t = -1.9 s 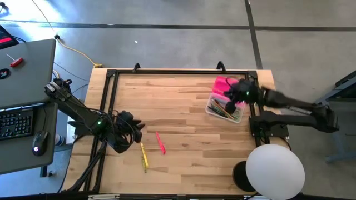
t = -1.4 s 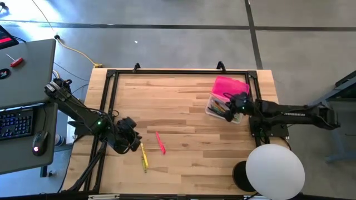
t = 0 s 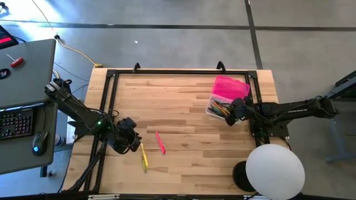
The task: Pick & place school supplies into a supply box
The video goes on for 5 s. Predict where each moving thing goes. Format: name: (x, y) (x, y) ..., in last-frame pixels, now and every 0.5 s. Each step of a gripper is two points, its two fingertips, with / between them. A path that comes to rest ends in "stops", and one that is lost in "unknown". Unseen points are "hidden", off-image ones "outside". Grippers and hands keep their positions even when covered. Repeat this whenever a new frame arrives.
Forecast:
robot's left gripper: (138, 134)/(142, 138) (138, 134)/(142, 138) (138, 134)/(142, 138) (138, 134)/(142, 138) (138, 134)/(142, 138) (142, 125)/(145, 130) (145, 135)/(148, 140) (137, 145)/(142, 147) (138, 149)/(144, 151) (138, 154)/(143, 155) (138, 161)/(144, 161)
robot's right gripper: (227, 109)/(229, 107) (214, 105)/(216, 102) (212, 104)/(214, 101) (215, 101)/(215, 96) (198, 115)/(198, 110) (187, 124)/(186, 119) (185, 121)/(184, 116) (185, 121)/(184, 116) (185, 117)/(184, 112) stops

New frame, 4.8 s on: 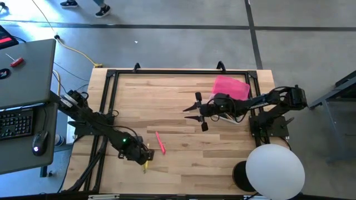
olive green pen: (144, 164) (142, 164) (140, 164) hidden hidden hidden hidden (182, 114) stops
robot's left gripper: (139, 159)/(145, 160) (139, 160)/(143, 161) (140, 153)/(142, 153) (148, 133)/(149, 133) (151, 119)/(153, 120) (155, 118)/(156, 118) (173, 113)/(174, 114) (184, 110)/(185, 111) stops

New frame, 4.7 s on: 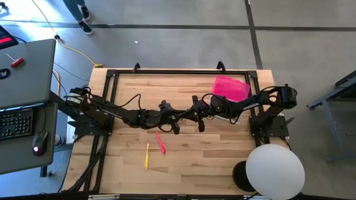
olive green pen: (182, 114) (183, 114) (184, 114) (190, 112) (203, 106) (217, 100) (212, 103) (209, 103) hidden hidden hidden
robot's left gripper: (186, 111)/(186, 112) (186, 112)/(187, 113) (184, 112)/(185, 114) (183, 111)/(184, 113) (181, 108)/(185, 113) (180, 108)/(183, 113) (181, 108)/(183, 113) (180, 108)/(183, 112) (166, 108)/(169, 113) (150, 135)/(153, 139) (142, 151)/(146, 154)
robot's right gripper: (181, 117)/(181, 116) (181, 117)/(181, 116) (182, 116)/(182, 116) (182, 116)/(182, 115) (183, 111)/(184, 111) (222, 109)/(223, 109) (224, 113)/(226, 111) (203, 110)/(204, 107) (185, 127)/(185, 123) (177, 122)/(177, 118) (177, 115)/(177, 111)

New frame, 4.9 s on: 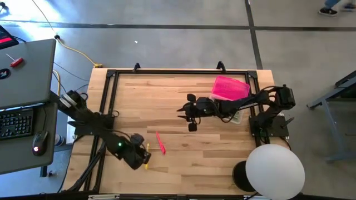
yellow pen: (147, 156) (147, 156) (147, 155) (147, 154) hidden (149, 122) (149, 122) (149, 122) (149, 124) (150, 124) (155, 124)
robot's left gripper: (141, 150)/(145, 153) (143, 150)/(147, 152) (146, 148)/(150, 150) (149, 144)/(152, 146) (150, 131)/(151, 131) (154, 114)/(155, 114) (160, 106)/(163, 108) (153, 114)/(156, 116) (151, 120)/(154, 122) (153, 119)/(156, 121) (155, 119)/(156, 120)

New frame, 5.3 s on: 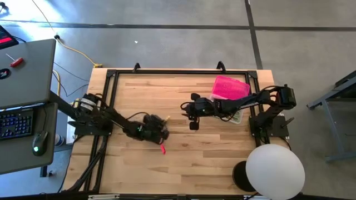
yellow pen: (161, 126) hidden hidden hidden hidden hidden (213, 108) (216, 109) (221, 110) stops
robot's left gripper: (165, 121)/(166, 122) (185, 118)/(185, 120) (190, 118)/(191, 119) (187, 117)/(188, 119) (189, 117)/(189, 119) (189, 116)/(190, 120) (187, 110)/(189, 116) stops
robot's right gripper: (182, 114)/(182, 111) (188, 122)/(187, 119) (189, 120)/(188, 117) (188, 121)/(188, 119) (188, 120)/(188, 119) (188, 121)/(188, 121) (207, 108)/(208, 107) (219, 107)/(219, 107) (226, 115)/(226, 115) (230, 113)/(230, 113) (224, 115)/(226, 111)

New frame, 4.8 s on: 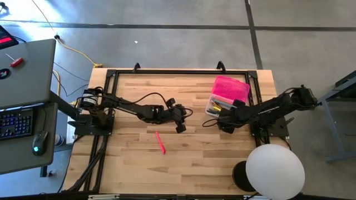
pink pen: (160, 143) (160, 143) (160, 143) (160, 143) hidden hidden (173, 131) (172, 129) stops
robot's left gripper: (185, 111)/(187, 116) (179, 111)/(181, 117) (157, 120)/(158, 126) (160, 141)/(158, 147) (161, 141)/(157, 145) (162, 142)/(160, 144) (175, 125)/(175, 126) (178, 118)/(178, 119) (172, 101)/(172, 103) (170, 100)/(171, 101) (169, 95)/(169, 96)
robot's right gripper: (229, 115)/(231, 112) (213, 110)/(215, 105) (186, 123)/(187, 118) (187, 120)/(188, 115) (188, 123)/(188, 118) (189, 123)/(189, 118) (190, 123)/(191, 118) (181, 134)/(181, 129) (177, 133)/(177, 129) (177, 131)/(177, 127) (175, 126)/(175, 124)

